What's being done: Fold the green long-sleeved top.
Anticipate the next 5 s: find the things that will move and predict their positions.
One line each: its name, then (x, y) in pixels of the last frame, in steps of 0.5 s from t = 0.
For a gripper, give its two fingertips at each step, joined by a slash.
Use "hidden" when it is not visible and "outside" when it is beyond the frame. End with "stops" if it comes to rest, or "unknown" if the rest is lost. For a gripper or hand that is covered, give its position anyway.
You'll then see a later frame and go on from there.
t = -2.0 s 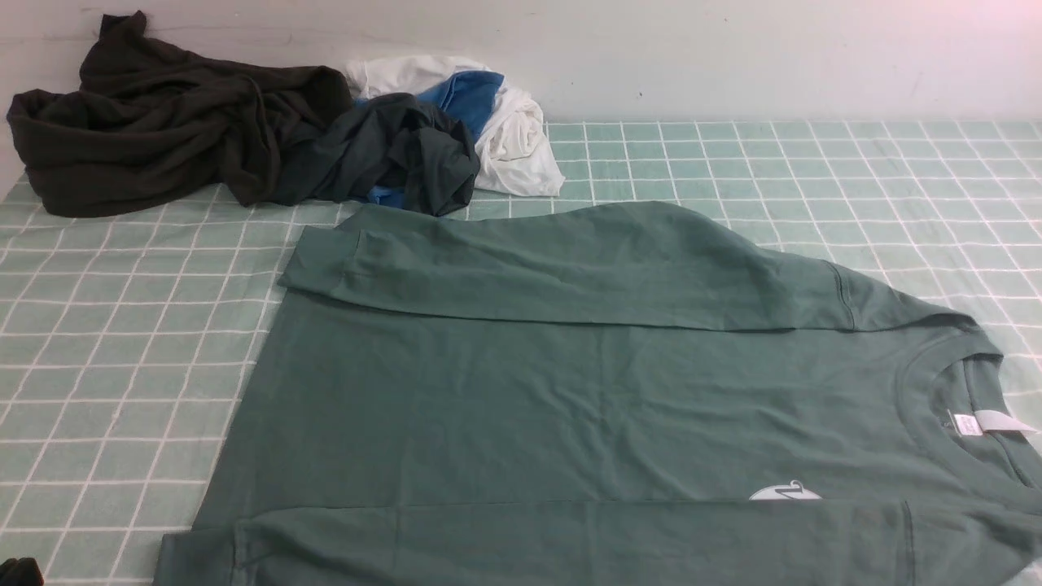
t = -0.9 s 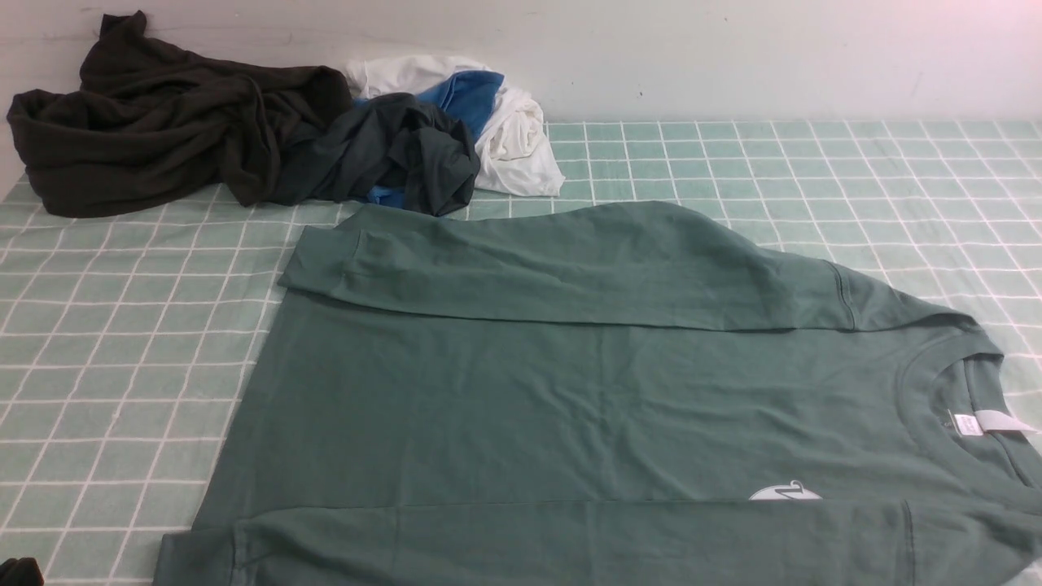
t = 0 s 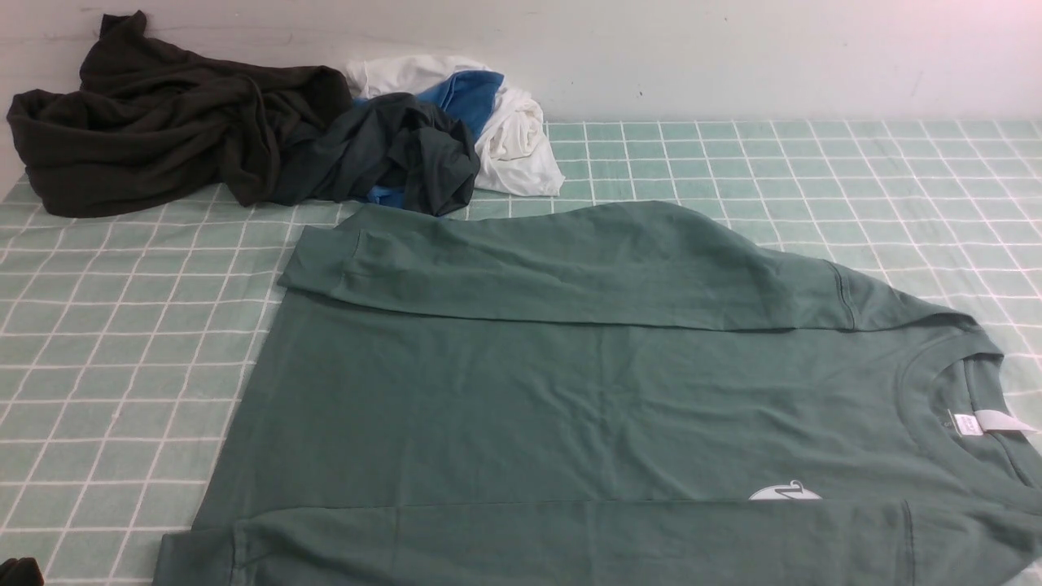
robot's left gripper: (31, 581)/(31, 581) (31, 581)/(31, 581) outside (134, 564)/(134, 564) (104, 496)/(104, 496) (129, 506)/(130, 506) (243, 522)/(274, 554) (267, 504)/(300, 537) (293, 473)/(293, 473) (338, 314)/(339, 315) (327, 314)/(346, 328)
robot's right gripper: outside outside outside outside outside (997, 454)/(997, 454) (933, 576)/(933, 576) (931, 567)/(931, 567) (941, 537)/(941, 537) (1017, 502)/(1017, 502) (991, 513)/(991, 513)

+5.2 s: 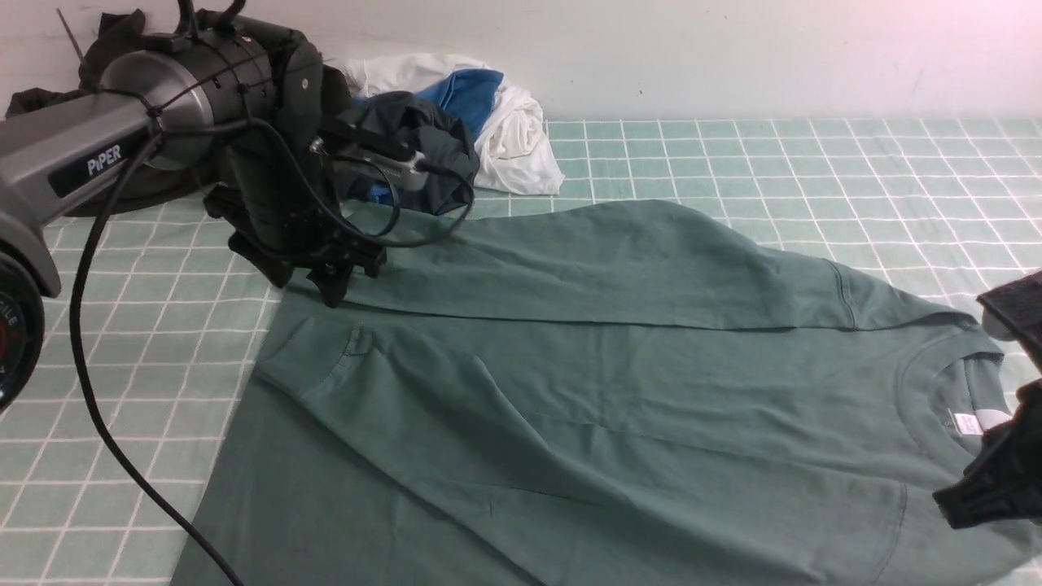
robot's left gripper: (291, 281)/(334, 299) (270, 282)/(317, 287) (299, 280)/(302, 280) (298, 272)/(302, 272) (279, 228)/(284, 228) (230, 490)/(242, 490) (244, 560)/outside outside outside outside outside
robot's right gripper: (983, 486)/(984, 486) (968, 457)/(969, 457) (965, 461)/(967, 461) (962, 463)/(964, 462) (966, 455)/(968, 454) (951, 465)/(957, 463) (918, 537)/(949, 506) (917, 557)/(945, 519) (916, 555)/(944, 517) (915, 563)/(936, 516) outside/(852, 568)

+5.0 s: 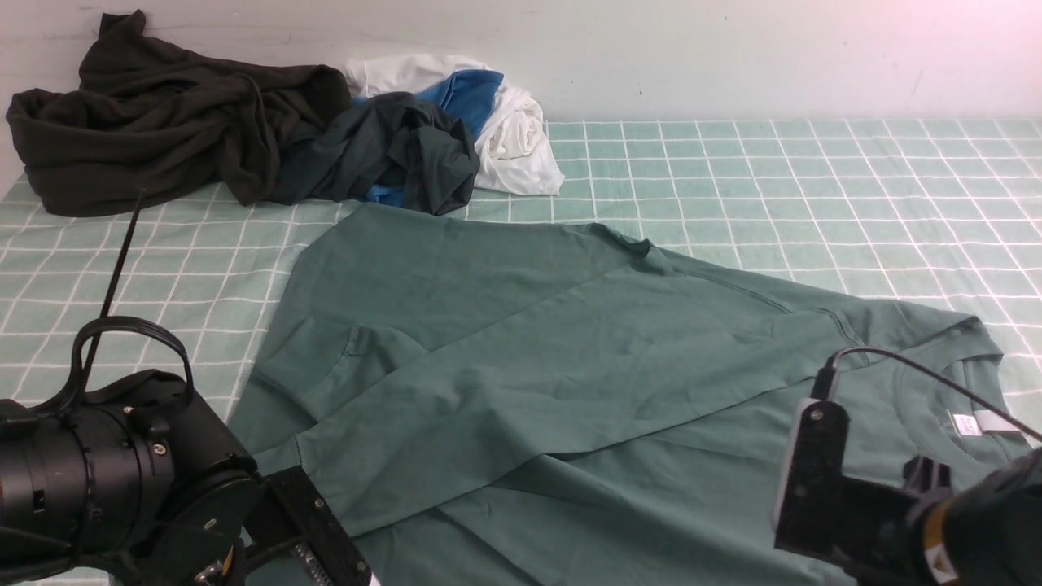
green long-sleeved top: (599, 423) (599, 423) (602, 409) (612, 385) (639, 343) stops
robot's left gripper: outside outside outside (213, 385)/(215, 388) (328, 226)/(330, 228) (340, 174)/(358, 190) (337, 258)/(367, 273) (333, 369)/(333, 369) (282, 262)/(282, 262) (238, 383)/(238, 383) (258, 403)/(258, 403)
robot's right gripper: outside/(859, 572) outside outside/(865, 584) (923, 420)/(924, 416) (853, 257)/(856, 253) (820, 235)/(861, 214) (849, 267)/(902, 254) (869, 416)/(923, 412) (990, 333)/outside outside (994, 398)/outside

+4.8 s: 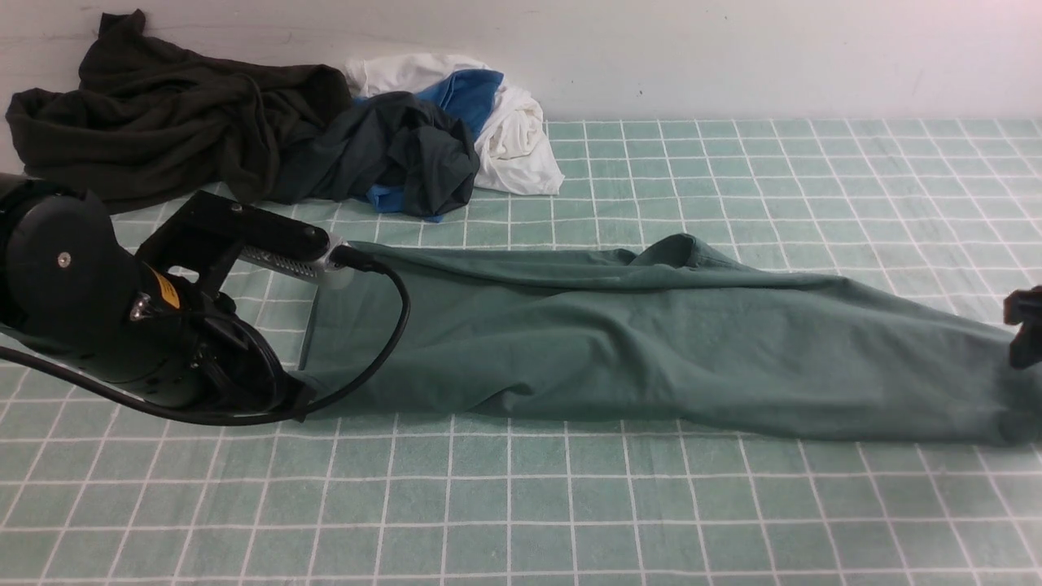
green long-sleeved top: (638, 342) (638, 342) (714, 345) (696, 351) (625, 356) (619, 355) stops
robot's left gripper: (258, 402)/(258, 402) (257, 404)/(257, 404) (255, 400)/(255, 400) (232, 358)/(232, 358) (148, 364)/(148, 364) (144, 388)/(144, 388) (108, 513)/(108, 513) (15, 565)/(15, 565) stops
robot's right gripper: (1023, 362)/outside (979, 400)/(1031, 412) outside (940, 96)/(942, 96) (472, 264)/(489, 259) (505, 344)/(556, 316) (500, 265)/(557, 233) (669, 252)/(716, 227) (817, 186)/(818, 186) (858, 172)/(858, 172) (854, 266)/(855, 265)

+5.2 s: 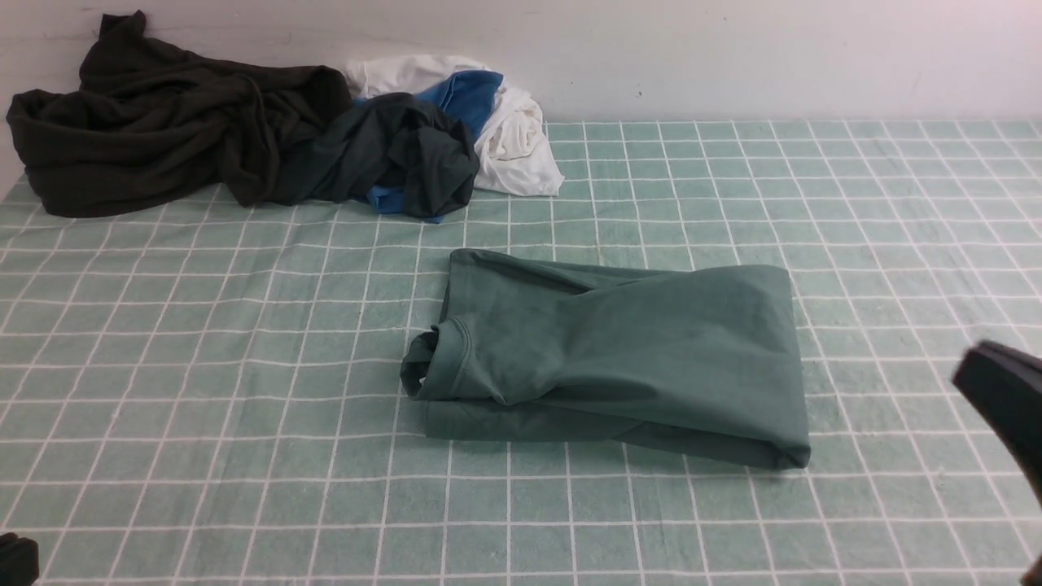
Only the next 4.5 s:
robot's left gripper: (15, 566)/(15, 566) (15, 566)/(15, 566) (15, 566)/(15, 566) (17, 568)/(17, 568) (40, 584)/(40, 584) (12, 575)/(12, 575) (5, 584)/(5, 584) stops
robot's right gripper: (970, 355)/(970, 355) outside outside stops

